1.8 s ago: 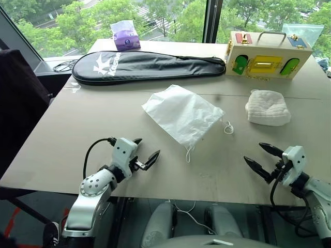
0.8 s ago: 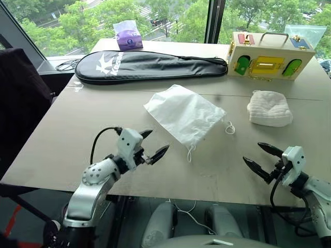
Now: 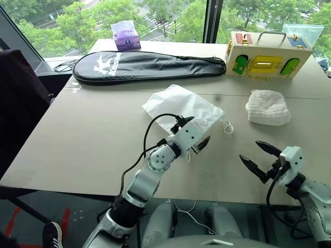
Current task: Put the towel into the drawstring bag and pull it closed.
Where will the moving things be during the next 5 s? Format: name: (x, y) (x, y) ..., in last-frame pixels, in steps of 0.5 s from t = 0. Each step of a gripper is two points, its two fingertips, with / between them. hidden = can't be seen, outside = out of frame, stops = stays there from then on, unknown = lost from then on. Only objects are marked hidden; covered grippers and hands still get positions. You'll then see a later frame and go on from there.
white drawstring bag: (183, 114) (183, 114) (183, 110) (172, 103) (167, 97) (164, 93) (164, 92) (167, 90) (173, 96) (171, 95) (165, 93)
folded white towel: (267, 108) (267, 108) (267, 108) (267, 108) (266, 107) (262, 106) (246, 105) (226, 98) (209, 111) (197, 115) (190, 110)
left gripper: (194, 117)/(210, 135) (199, 119)/(213, 138) (201, 124)/(206, 129) (181, 102)/(184, 103) (167, 84)/(170, 85) (159, 75)/(162, 75) (161, 75)/(163, 76) (165, 73)/(166, 75) (174, 86)/(176, 87) (182, 96)/(184, 97) (190, 104)/(192, 106)
right gripper: (239, 154)/(255, 141) (238, 155)/(253, 141) (236, 157)/(250, 141) (239, 146)/(255, 132) (260, 125)/(267, 115) (268, 110)/(267, 102) (253, 110)/(251, 105) (235, 103)/(234, 100) (217, 114)/(216, 112) (204, 117)/(203, 115) (197, 112)/(198, 109)

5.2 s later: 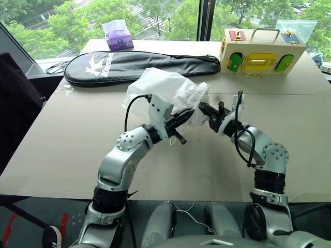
white drawstring bag: (162, 95) (170, 87) (177, 95) (182, 108) (183, 105) (182, 103) (182, 105) (181, 107) (178, 106) (179, 103) (179, 89)
folded white towel: (190, 103) (189, 96) (187, 97) (186, 111) (186, 106) (185, 104) (186, 107) (186, 112) (185, 113) (184, 110) (182, 100)
left gripper: (193, 108)/(194, 110) (199, 107)/(201, 108) (205, 106)/(207, 108) (199, 97)/(200, 98) (187, 83)/(188, 84) (185, 80)/(187, 81) (185, 80)/(190, 82) (181, 91)/(191, 95) (165, 130)/(175, 140) (164, 126)/(173, 136) (126, 77)/(133, 84)
right gripper: (199, 106)/(200, 103) (199, 103)/(200, 100) (193, 104)/(195, 101) (189, 107)/(194, 102) (198, 118)/(207, 116) (208, 128)/(220, 118) (214, 115)/(220, 109) (231, 97)/(233, 95) (227, 97)/(230, 95) (231, 92)/(233, 91) (248, 64)/(251, 63)

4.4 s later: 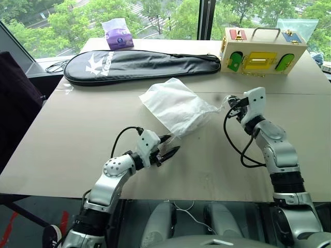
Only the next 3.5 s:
white drawstring bag: (178, 106) (179, 92) (179, 77) (180, 63) (190, 84) (191, 90) (190, 108) (189, 131)
folded white towel: (185, 113) (183, 102) (181, 91) (179, 86) (182, 101) (185, 101) (188, 113) (189, 132)
left gripper: (171, 135)/(180, 146) (134, 87)/(141, 94) (96, 39)/(101, 42) (62, 0)/(65, 0) (84, 61)/(87, 61) (77, 75)/(79, 75) (123, 96)/(125, 97) (159, 113)/(161, 115)
right gripper: (227, 98)/(229, 96) (245, 70)/(247, 68) (262, 42)/(265, 40) (280, 13)/(282, 12) (296, 60)/(299, 59) (312, 75)/(314, 74) (265, 96)/(267, 95) (224, 119)/(226, 117)

